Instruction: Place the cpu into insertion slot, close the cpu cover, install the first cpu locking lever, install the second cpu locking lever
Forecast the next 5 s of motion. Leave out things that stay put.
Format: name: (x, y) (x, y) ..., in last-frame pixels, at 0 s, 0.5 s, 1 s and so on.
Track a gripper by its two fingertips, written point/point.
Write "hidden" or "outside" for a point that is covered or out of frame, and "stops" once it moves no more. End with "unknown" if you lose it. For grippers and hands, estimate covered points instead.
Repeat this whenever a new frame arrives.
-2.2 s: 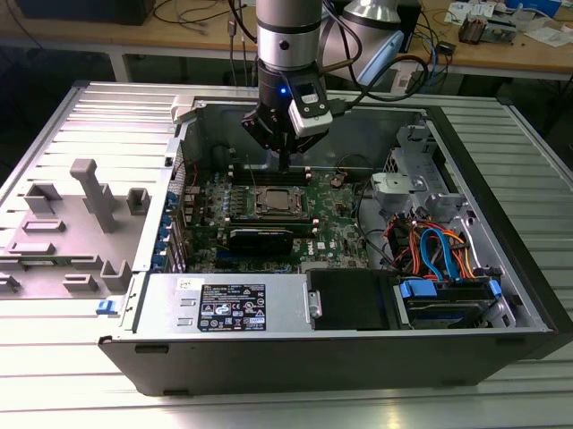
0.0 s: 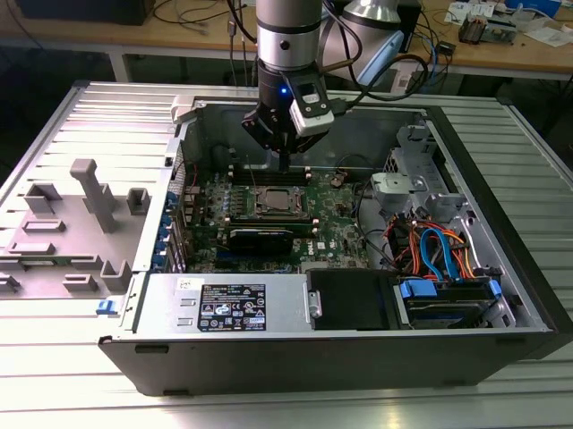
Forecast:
gripper: (284, 169)/(284, 169) (285, 169)/(284, 169) (277, 169)/(277, 169) (265, 169)/(265, 169) (254, 169)/(253, 169) (252, 170)/(252, 170) (248, 170)/(248, 170) (242, 170)/(241, 170) (238, 169)/(238, 169) stops

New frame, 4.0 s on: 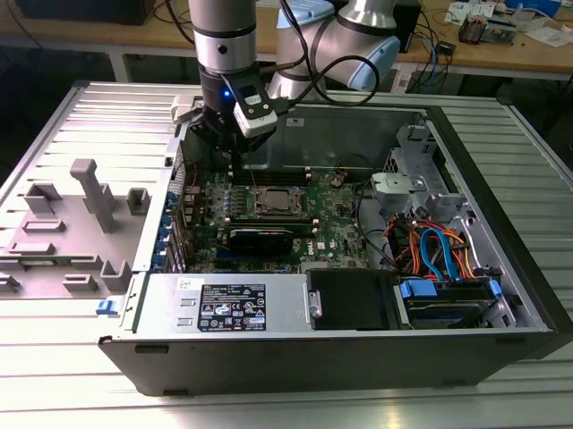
thin metal CPU locking lever: (252, 173) (252, 173) (252, 173) (252, 173) (252, 173) (252, 173) (253, 174) (261, 177) stops
gripper: (238, 169)/(238, 169) (238, 169)/(237, 169) (238, 165)/(238, 165) (238, 161)/(238, 161) (238, 162)/(238, 162) (238, 162)/(238, 162) (241, 162)/(241, 162) (255, 162)/(255, 162) (262, 163)/(262, 163) stops

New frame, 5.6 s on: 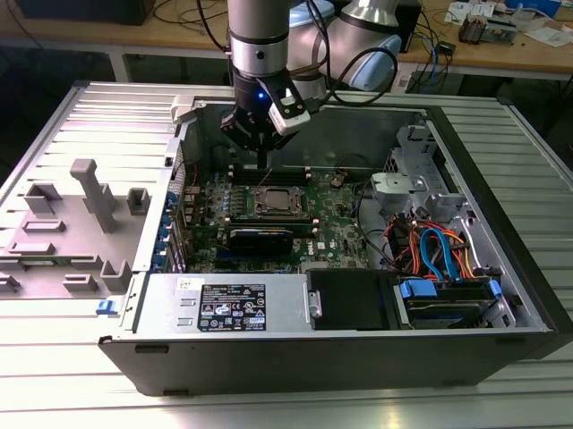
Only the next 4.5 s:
gripper: (262, 166)/(262, 166) (264, 166)/(264, 166) (265, 167)/(264, 167) (267, 168)/(267, 168) (267, 168)/(267, 168) (268, 168)/(268, 168) (269, 169)/(269, 169) (273, 170)/(272, 170) (275, 172)/(274, 172) (277, 173)/(276, 173)

